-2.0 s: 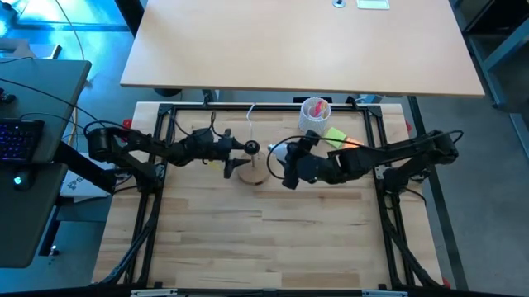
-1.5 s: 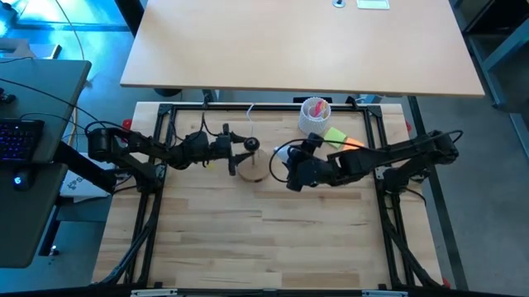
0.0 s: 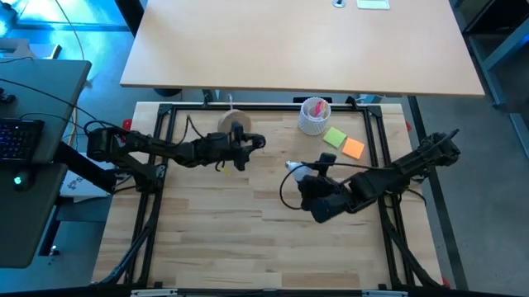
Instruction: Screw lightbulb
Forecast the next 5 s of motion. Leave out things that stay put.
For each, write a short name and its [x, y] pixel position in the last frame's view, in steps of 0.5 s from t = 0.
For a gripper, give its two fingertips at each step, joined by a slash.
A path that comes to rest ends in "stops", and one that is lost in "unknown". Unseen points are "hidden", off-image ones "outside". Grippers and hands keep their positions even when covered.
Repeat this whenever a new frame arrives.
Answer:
lamp with round wooden base: [241, 130] [241, 137] [241, 145] [242, 152] [243, 152] [242, 148] [242, 144] [243, 141] [243, 140] stops
white lightbulb: [298, 170] [287, 173] [279, 175] [275, 176] [274, 175] [273, 170] [274, 166] [277, 164] stops
robot's left gripper: [260, 138]/[259, 145] [261, 148]/[260, 155] [261, 154]/[261, 162] [263, 163]/[262, 170] [263, 167]/[262, 174] [261, 157]/[261, 165] [263, 158]/[263, 164] [265, 153]/[266, 159] stops
robot's right gripper: [296, 178]/[301, 164] [281, 188]/[285, 175] [276, 182]/[280, 169] [274, 184]/[278, 171] [272, 185]/[275, 171] [268, 174]/[275, 161] [268, 170]/[278, 163] [270, 161]/[282, 159] [271, 160]/[282, 161] [274, 156]/[282, 161] [275, 156]/[281, 163]

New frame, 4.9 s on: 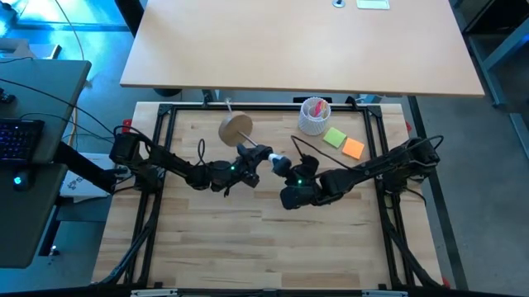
lamp with round wooden base: [245, 136] [246, 137] [272, 130] [271, 119] stops
white lightbulb: [279, 161] [279, 162] [293, 146] [300, 156] [314, 179] [316, 186] [314, 188] [312, 188] [312, 186] [312, 183] [310, 182]
robot's left gripper: [268, 153]/[268, 157] [266, 156]/[266, 159] [269, 169]/[269, 169] [267, 162]/[267, 162] [269, 179]/[269, 179] [272, 182]/[272, 183] [273, 180]/[273, 181] stops
robot's right gripper: [275, 156]/[282, 163] [272, 159]/[282, 164] [270, 159]/[282, 164] [275, 154]/[288, 156] [303, 189]/[317, 177] [320, 201]/[331, 188] [320, 199]/[331, 187] [308, 200]/[317, 186] [306, 195]/[317, 183] [307, 189]/[319, 178] [308, 186]/[318, 177]

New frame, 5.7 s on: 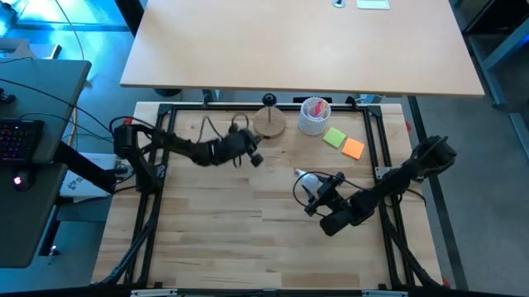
lamp with round wooden base: [269, 117] [269, 117] [266, 115] [262, 114] [260, 115] [260, 127] [260, 134] [260, 138] [260, 141] [259, 144] [259, 146]
white lightbulb: [308, 180] [312, 169] [309, 172] [305, 175] [301, 175] [296, 165] [293, 164] [294, 165] [294, 168] [295, 172] [295, 175]
robot's left gripper: [261, 136]/[262, 138] [264, 108]/[269, 118] [271, 98]/[277, 108] [277, 104]/[281, 112] [277, 129]/[276, 134] [278, 141]/[276, 146] [280, 146]/[278, 152] [281, 147]/[281, 154] [281, 150]/[280, 156] [281, 152]/[280, 158] [280, 159]/[280, 165]
robot's right gripper: [303, 184]/[312, 175] [307, 174]/[317, 165] [307, 174]/[317, 165] [305, 178]/[314, 169] [298, 181]/[306, 169] [291, 171]/[297, 160] [290, 169]/[295, 158] [291, 167]/[295, 157] [288, 168]/[295, 158] [286, 170]/[296, 163] [286, 176]/[297, 172]

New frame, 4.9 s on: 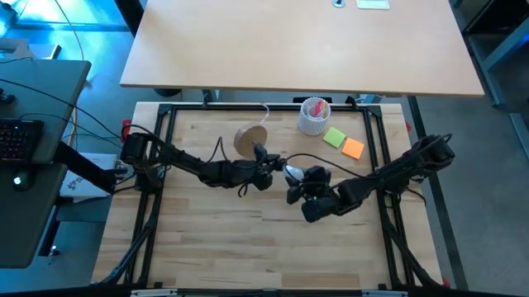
lamp with round wooden base: [259, 146] [259, 146] [261, 147] [268, 154] [262, 154] [260, 158] [257, 163] stops
white lightbulb: [295, 175] [296, 177] [296, 181] [294, 191] [298, 181] [300, 180] [301, 178] [301, 178] [300, 179] [299, 183] [299, 186]
robot's left gripper: [281, 158]/[280, 164] [280, 159]/[280, 165] [283, 163]/[282, 167] [286, 170]/[285, 175] [283, 164]/[283, 171] [281, 164]/[281, 171] [282, 166]/[281, 173] [283, 170]/[282, 178] [284, 169]/[282, 177] [283, 172]/[281, 180] [283, 175]/[281, 182]
robot's right gripper: [287, 176]/[297, 171] [284, 175]/[293, 175] [289, 174]/[294, 179] [290, 171]/[297, 177] [301, 163]/[309, 166] [300, 186]/[308, 170] [307, 196]/[311, 179] [312, 206]/[318, 188] [309, 204]/[314, 186] [305, 193]/[307, 176] [304, 195]/[304, 179]

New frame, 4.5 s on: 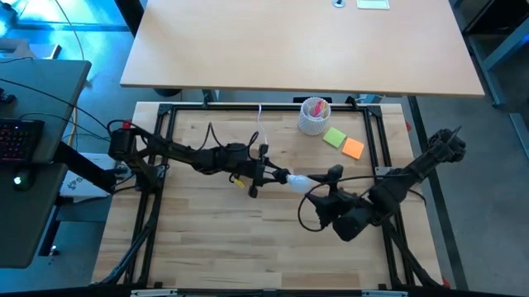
robot's right gripper: [305, 193]/[307, 176] [304, 195]/[304, 179] [303, 198]/[302, 181] [301, 201]/[298, 186] [301, 194]/[298, 183] [301, 190]/[297, 176] [302, 191]/[298, 177] [299, 193]/[298, 180] [293, 190]/[299, 177] [290, 187]/[299, 178] [287, 189]/[299, 177]

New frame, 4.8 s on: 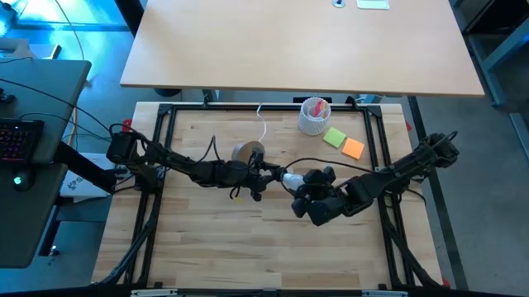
lamp with round wooden base: [257, 162] [258, 162] [259, 163] [259, 163] [259, 163] [257, 161] [255, 159] [255, 158] [256, 158] [253, 153] [253, 152]
white lightbulb: [294, 181] [296, 181] [298, 180] [297, 180] [297, 179] [295, 178] [292, 174] [292, 171] [293, 171] [291, 158] [289, 158]
robot's left gripper: [281, 168]/[280, 176] [280, 168]/[280, 176] [281, 168]/[281, 176] [281, 169]/[281, 177] [281, 169]/[281, 177] [280, 167]/[280, 174] [277, 159]/[278, 167] [277, 159]/[278, 166] [277, 160]/[278, 167] [273, 150]/[276, 157] [274, 151]/[276, 158]
robot's right gripper: [288, 189]/[299, 177] [289, 185]/[300, 171] [298, 197]/[296, 180] [306, 190]/[298, 178] [300, 187]/[295, 172] [295, 187]/[298, 172] [289, 180]/[298, 171] [289, 181]/[299, 168] [289, 180]/[298, 168] [288, 165]/[300, 158] [285, 168]/[295, 160]

